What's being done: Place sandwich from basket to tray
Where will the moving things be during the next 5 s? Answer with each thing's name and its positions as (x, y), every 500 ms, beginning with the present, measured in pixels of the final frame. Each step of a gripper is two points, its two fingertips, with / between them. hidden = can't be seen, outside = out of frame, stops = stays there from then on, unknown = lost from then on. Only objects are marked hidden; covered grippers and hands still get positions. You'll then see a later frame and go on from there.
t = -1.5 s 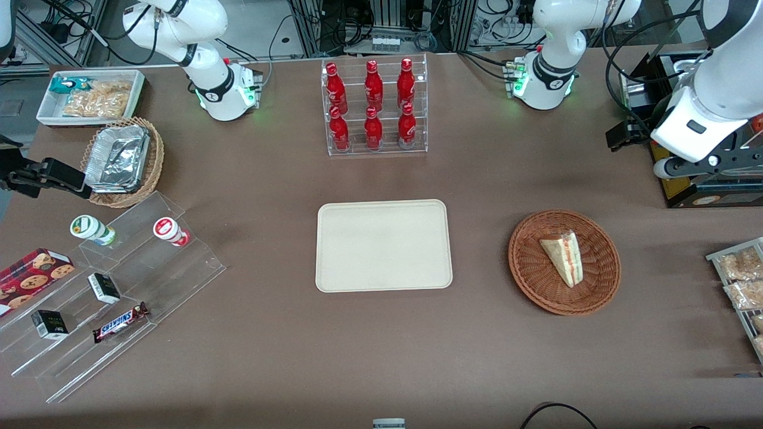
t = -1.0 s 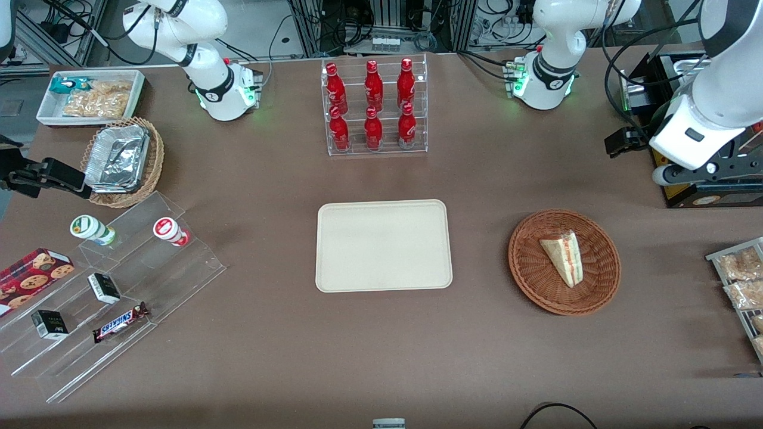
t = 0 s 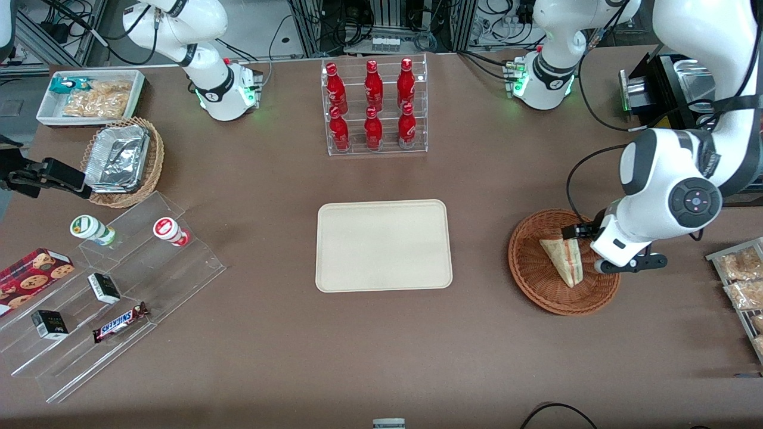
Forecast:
triangular sandwich: (564, 257) (564, 257) (564, 257) (563, 258) (559, 260) (536, 259) (459, 253) (433, 261) (412, 256) (403, 253) (397, 251)
gripper: (569, 235)/(606, 230) (551, 249)/(584, 243) (543, 252)/(574, 245) (548, 251)/(568, 246) (557, 254)/(566, 251) (528, 246)/(535, 245) (449, 236)/(454, 235) (420, 252)/(424, 249) (398, 247)/(403, 244) (384, 236)/(389, 233) (386, 237)/(390, 235)

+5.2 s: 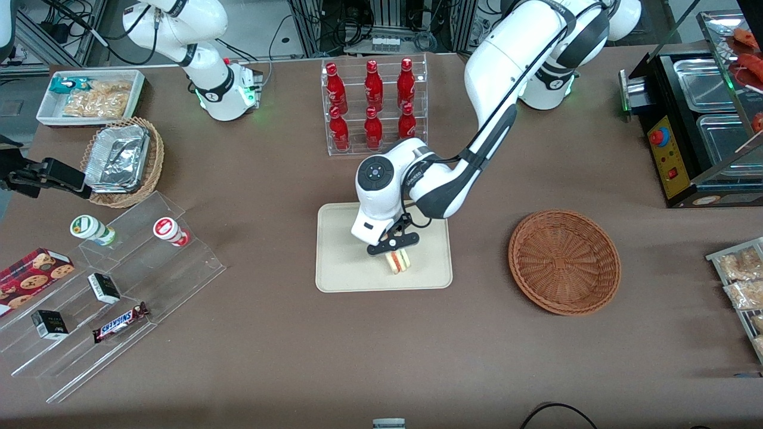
gripper: (386, 237)/(392, 236) (382, 228)/(387, 228) (382, 227)/(387, 227) (377, 227)/(396, 227) (368, 230)/(400, 229) (404, 232)/(441, 226) (514, 206)/(558, 200) (595, 165)/(644, 160) (603, 155)/(654, 149) (605, 150)/(655, 144) (620, 141)/(670, 132)

